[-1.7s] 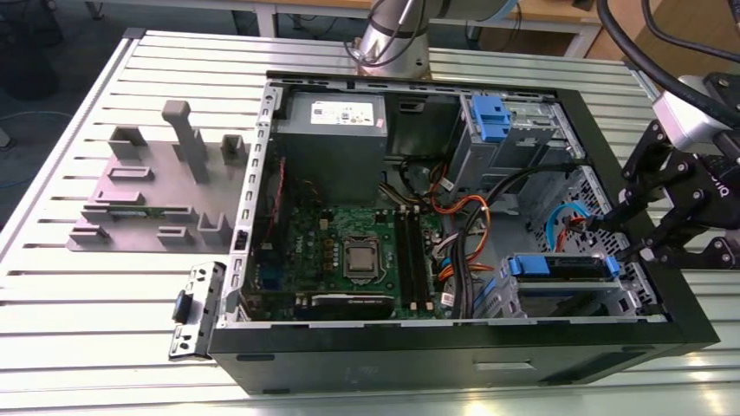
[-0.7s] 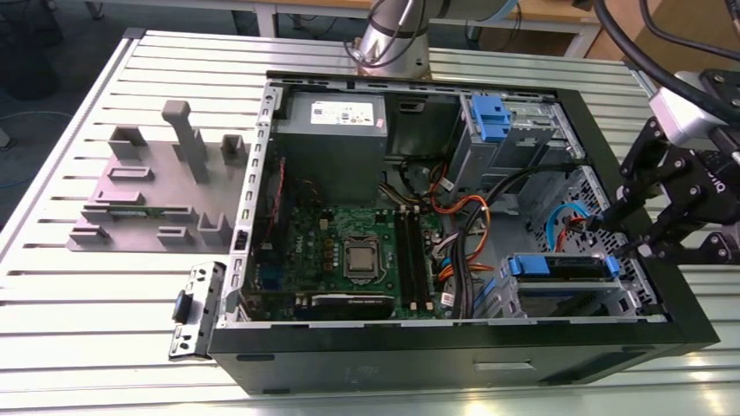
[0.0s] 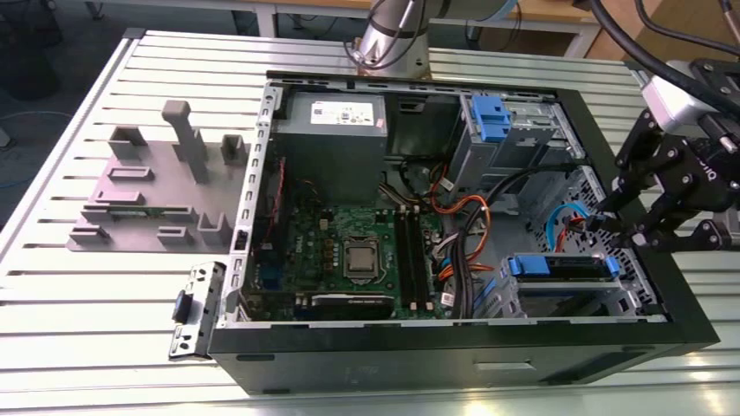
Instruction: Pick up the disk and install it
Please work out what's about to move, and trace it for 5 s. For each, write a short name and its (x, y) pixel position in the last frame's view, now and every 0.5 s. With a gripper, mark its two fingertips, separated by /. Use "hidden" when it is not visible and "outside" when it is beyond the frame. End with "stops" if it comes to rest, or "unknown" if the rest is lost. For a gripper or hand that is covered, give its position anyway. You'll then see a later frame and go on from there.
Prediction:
gripper: (605, 209)/(618, 242) (605, 205)/(617, 237) (605, 206)/(617, 238) (603, 209)/(615, 241) (602, 210)/(614, 241) (602, 210)/(614, 241) (603, 217)/(610, 235) (605, 222)/(608, 230) stops

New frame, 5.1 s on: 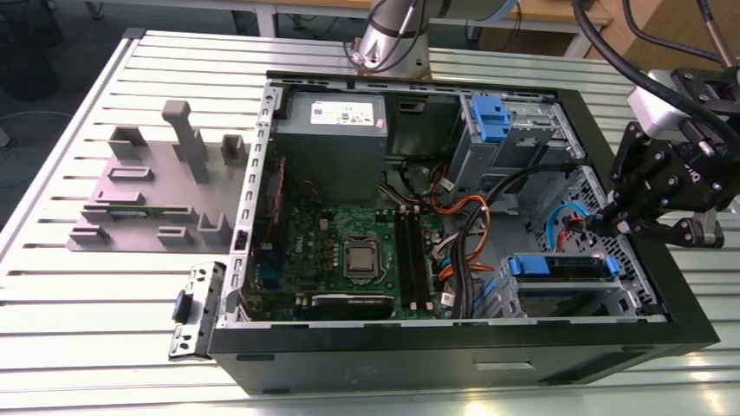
gripper: (601, 222)/(604, 230) (600, 222)/(602, 230) (598, 222)/(601, 230) (597, 222)/(600, 230) (596, 222)/(599, 230) (595, 223)/(597, 231) (594, 223)/(597, 231) (594, 224)/(597, 232) (596, 231)/(599, 240) stops

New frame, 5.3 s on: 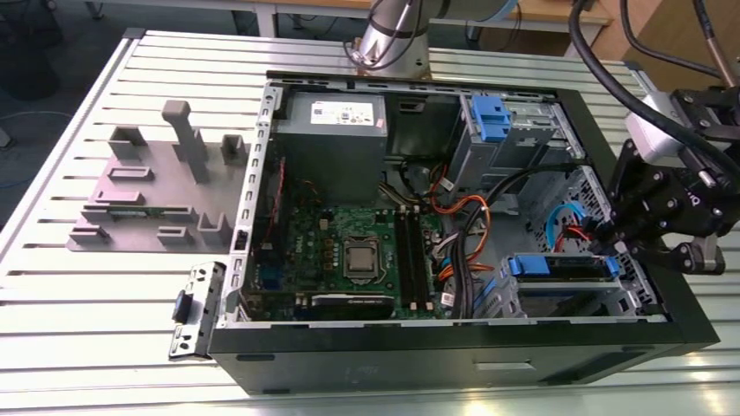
gripper: (598, 241)/(601, 249) (598, 245)/(600, 254) (595, 246)/(598, 255) (591, 248)/(594, 256) (589, 249)/(592, 257) (588, 250)/(591, 258) (587, 250)/(590, 259) (585, 251)/(588, 260) stops

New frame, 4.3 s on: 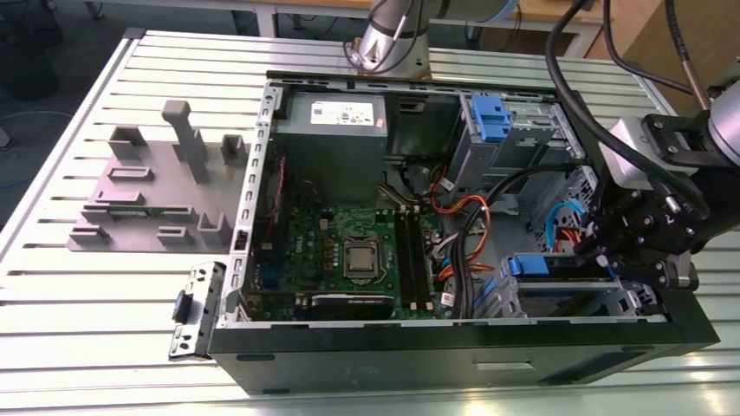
gripper: (582, 253)/(585, 262) (582, 254)/(585, 262) (581, 252)/(585, 264) (583, 248)/(588, 263) (588, 244)/(593, 259) (589, 248)/(591, 254) (588, 252)/(588, 252) (586, 252)/(586, 253) (585, 251)/(586, 252) (591, 249)/(591, 249) (596, 248)/(596, 248)

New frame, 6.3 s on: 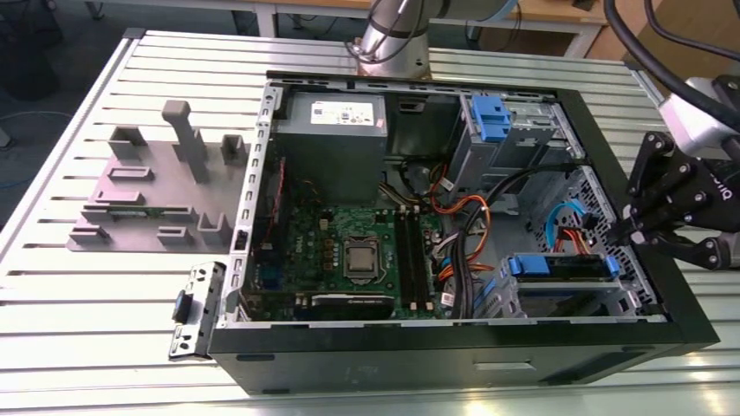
gripper: (616, 238)/(616, 238) (619, 235)/(619, 236) (619, 235)/(619, 235) (619, 235)/(619, 235) (618, 234)/(620, 237) (615, 223)/(624, 247) (614, 220)/(625, 250) (612, 216)/(623, 245) (604, 214)/(615, 244) (599, 213)/(610, 242) (596, 206)/(606, 235)

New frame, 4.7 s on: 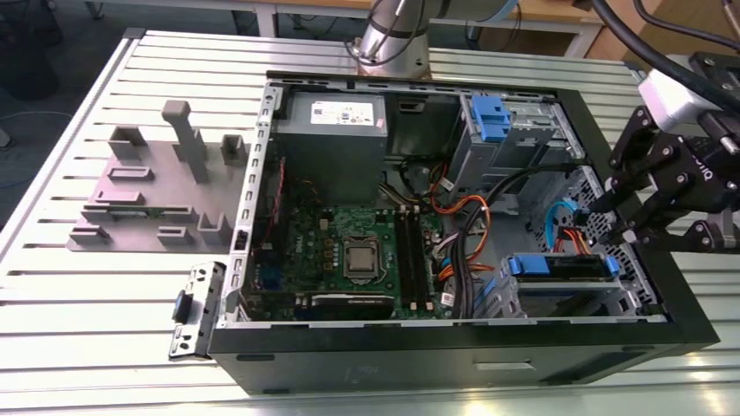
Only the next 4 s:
gripper: (598, 211)/(608, 240) (595, 205)/(605, 233) (594, 204)/(604, 233) (595, 204)/(605, 232) (591, 204)/(601, 232) (589, 208)/(599, 237) (589, 211)/(598, 239) (589, 212)/(598, 238) (591, 221)/(594, 230)

